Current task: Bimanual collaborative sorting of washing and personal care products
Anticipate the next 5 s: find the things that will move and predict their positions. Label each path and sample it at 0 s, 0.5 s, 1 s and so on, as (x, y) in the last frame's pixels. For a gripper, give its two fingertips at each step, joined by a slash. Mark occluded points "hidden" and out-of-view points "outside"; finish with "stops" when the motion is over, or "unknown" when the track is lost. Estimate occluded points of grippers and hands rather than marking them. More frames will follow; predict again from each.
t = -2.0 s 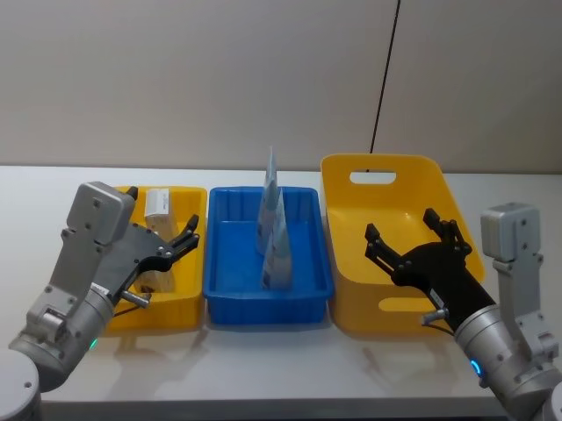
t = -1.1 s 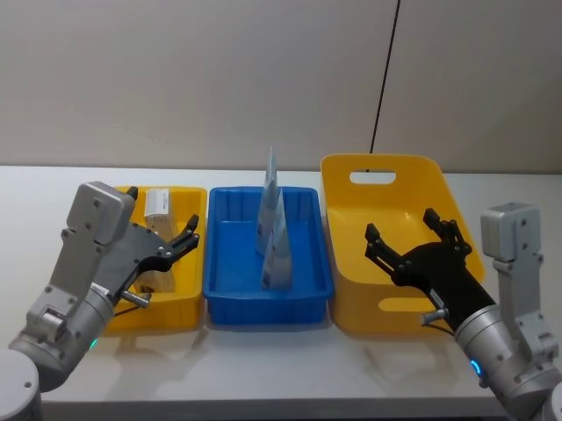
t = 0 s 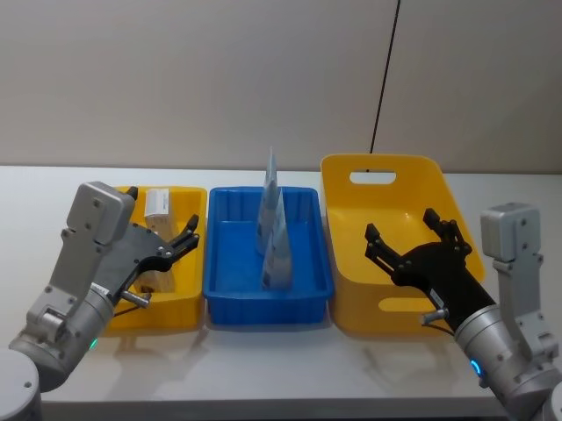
robot's left gripper: (136, 191)/(193, 219) (136, 191)/(193, 219) (131, 210)/(187, 235) (122, 238)/(177, 257) (114, 254)/(170, 268) (108, 251)/(165, 261) (104, 251)/(161, 259) (113, 250)/(169, 256) (116, 250)/(171, 255) (119, 253)/(172, 257) (128, 255)/(166, 259)

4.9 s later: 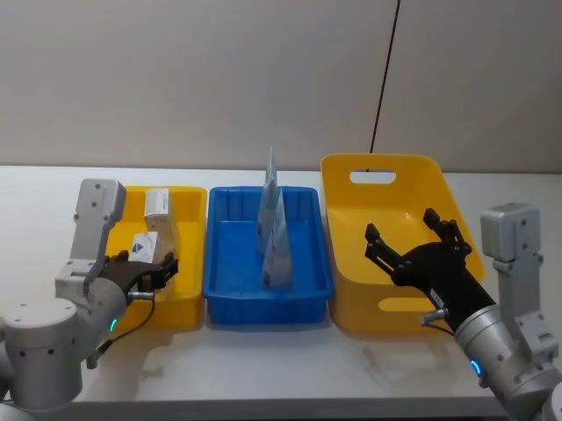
white marbled soap box: (151, 262) (154, 262) (154, 261) (141, 239) (138, 216) (165, 214) (196, 222) (230, 251) (256, 289) (267, 310) (278, 324)
robot's left gripper: (126, 255)/(169, 258) (137, 257)/(158, 259) (138, 254)/(159, 257) (126, 225)/(148, 230) (122, 198)/(143, 207) (143, 189)/(163, 201) (181, 198)/(197, 214) (219, 226)/(231, 246) (243, 261)/(252, 283) (256, 281)/(262, 304) (266, 293)/(271, 318)

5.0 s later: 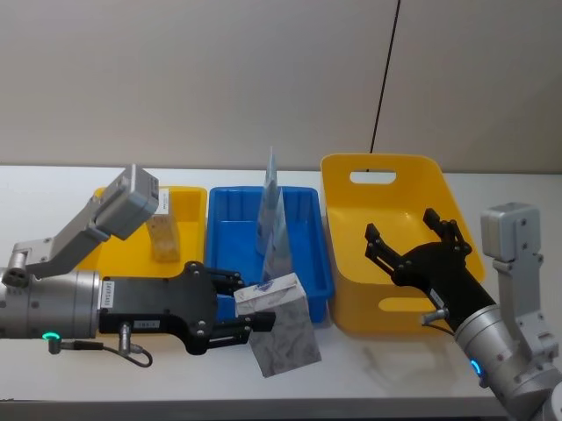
robot's right gripper: (371, 226)/(428, 210) (371, 226)/(428, 210) (367, 229)/(423, 211) (354, 240)/(405, 213) (347, 267)/(390, 225) (353, 306)/(381, 250) (359, 343)/(372, 275) (346, 360)/(353, 288) (323, 379)/(328, 305) (306, 381)/(312, 308) (299, 381)/(304, 309)

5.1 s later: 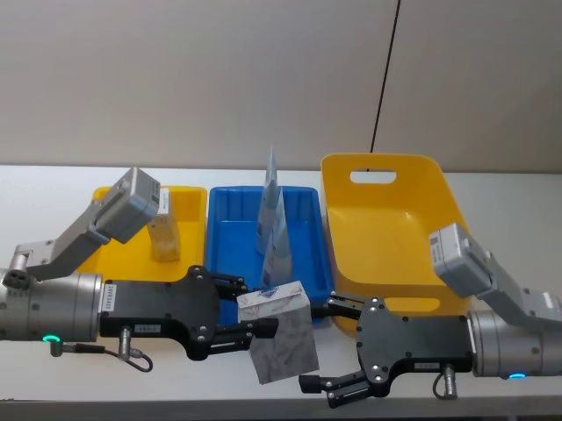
white marbled soap box: (278, 332) (279, 332) (279, 332) (279, 332) (279, 332) (279, 332) (279, 332) (278, 331) (279, 328) (282, 321) (293, 323)
robot's left gripper: (271, 300)/(275, 325) (271, 300)/(275, 325) (271, 300)/(275, 325) (271, 300)/(275, 325) (271, 300)/(275, 325) (271, 300)/(275, 325) (271, 300)/(275, 325) (271, 300)/(275, 325) (271, 300)/(275, 325) (270, 289)/(278, 339) (259, 272)/(271, 332)
robot's right gripper: (299, 380)/(304, 309) (310, 379)/(314, 308) (315, 375)/(320, 306) (306, 362)/(313, 298) (300, 367)/(307, 307) (289, 366)/(297, 307) (282, 363)/(288, 310) (282, 350)/(285, 323) (282, 346)/(284, 326) (284, 338)/(286, 318) (294, 343)/(296, 323)

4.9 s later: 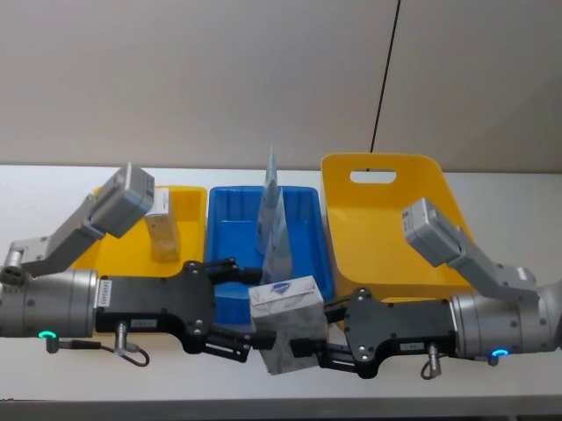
white marbled soap box: (288, 325) (311, 315) (337, 298) (365, 265) (393, 223) (415, 200) (414, 202) (404, 204) (373, 252) (367, 264) (368, 264)
robot's left gripper: (263, 278)/(275, 340) (238, 244)/(259, 297) (213, 224)/(245, 266) (198, 219)/(234, 256) (193, 218)/(231, 254) stops
robot's right gripper: (291, 342)/(293, 322) (310, 341)/(313, 322) (337, 319)/(342, 301) (364, 283)/(372, 267) (389, 240)/(400, 228) (410, 213)/(424, 204) (413, 214)/(428, 207) (403, 216)/(417, 208) (392, 218)/(419, 205) (383, 224)/(427, 201) (382, 224)/(426, 201)

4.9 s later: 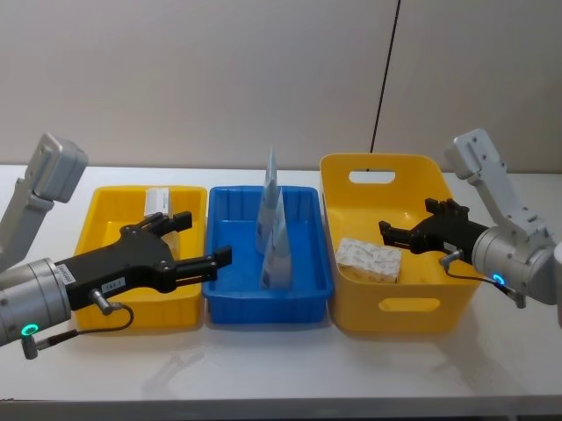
robot's right gripper: (382, 224)/(426, 201) (381, 224)/(425, 201) (365, 221)/(408, 195) (345, 235)/(387, 206) (318, 257)/(359, 227) (298, 263)/(340, 232) (290, 259)/(333, 229) (292, 258)/(335, 229) (295, 248)/(338, 222) (284, 242)/(326, 217) (274, 240)/(316, 215)

